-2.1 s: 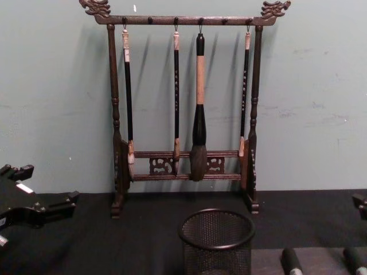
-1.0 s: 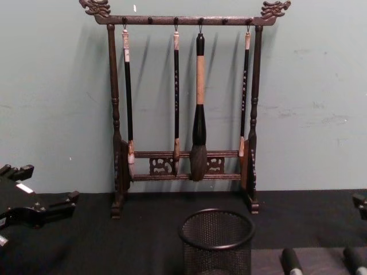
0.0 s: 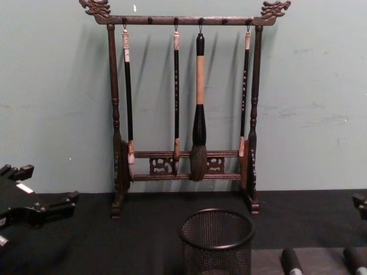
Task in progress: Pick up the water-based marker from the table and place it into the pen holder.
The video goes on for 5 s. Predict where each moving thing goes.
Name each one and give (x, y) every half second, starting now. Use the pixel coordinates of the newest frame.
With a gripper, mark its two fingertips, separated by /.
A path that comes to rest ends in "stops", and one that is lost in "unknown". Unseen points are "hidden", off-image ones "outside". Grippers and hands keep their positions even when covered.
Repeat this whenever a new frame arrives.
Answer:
robot's right gripper: (358, 199)/outside (353, 197)/outside (339, 197)/outside (334, 199)/outside (336, 205)/outside (340, 237)/outside (342, 260)/outside (341, 265)/outside (340, 269)/outside (339, 273)/outside (339, 273)/outside

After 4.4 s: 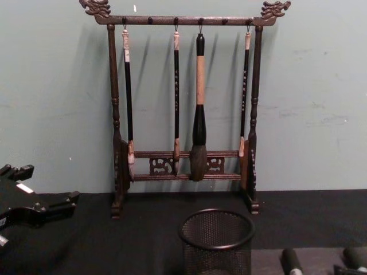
black-capped silver marker: (362, 272) (362, 272) (362, 272) (362, 272) (361, 272) (359, 266) (349, 238) (339, 211) (316, 192) (274, 185) (232, 178)
robot's right gripper: (339, 272)/outside (339, 273)/outside (339, 272)/outside (349, 270)/outside (357, 269)/outside (355, 263)/(366, 261) (356, 218)/outside (329, 192)/(339, 188) (290, 167)/(300, 161) (237, 150)/(247, 144) (199, 152)/(209, 146)

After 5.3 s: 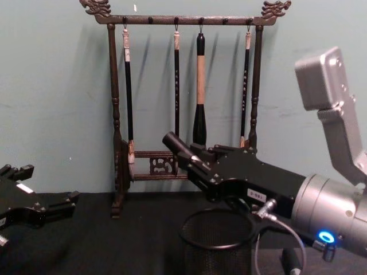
black-capped silver marker: (206, 174) (203, 181) (200, 187) (200, 187) (199, 186) (198, 186) (198, 189) (202, 209) (206, 229) (209, 241) (209, 241)
robot's right gripper: (182, 158)/(191, 151) (178, 169)/(187, 162) (176, 172)/(185, 166) (176, 172)/(185, 165) (176, 172)/(185, 166) (174, 172)/(184, 166) (172, 169)/(181, 163) (172, 168)/(181, 161) (160, 175)/(189, 155) (181, 188)/(218, 163) (238, 175)/(281, 162)

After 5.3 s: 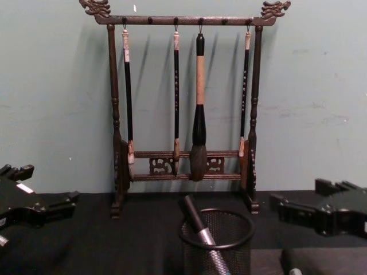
black-capped silver marker: (296, 272) (296, 272) (296, 272) (296, 272) (296, 272) (296, 272) (295, 272) (294, 273) (286, 258) (269, 222) (252, 185)
robot's right gripper: (275, 202)/(318, 186) (284, 239)/(328, 222) (282, 248)/(328, 231) (270, 260)/(316, 243) (269, 270)/(315, 256) outside/(312, 261) (273, 273)/(306, 262) (286, 269)/(297, 265) (287, 255)/(299, 251) (293, 189)/(305, 184) (236, 158)/(247, 151)

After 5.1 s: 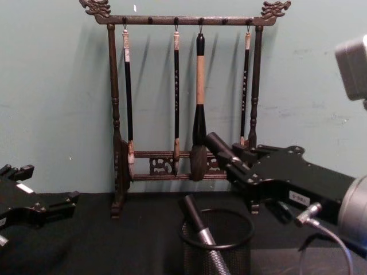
black-capped silver marker: (249, 178) (225, 181) (207, 185) (204, 189) (202, 196) (205, 214) (211, 235) stops
robot's right gripper: (225, 158)/(236, 152) (194, 167)/(204, 160) (183, 167)/(193, 160) (179, 174)/(189, 167) (179, 171)/(189, 164) (173, 173)/(192, 161) (169, 181)/(208, 155) (202, 186)/(243, 162) (246, 187)/(292, 169) (276, 203)/(324, 189) (280, 217)/(328, 204)

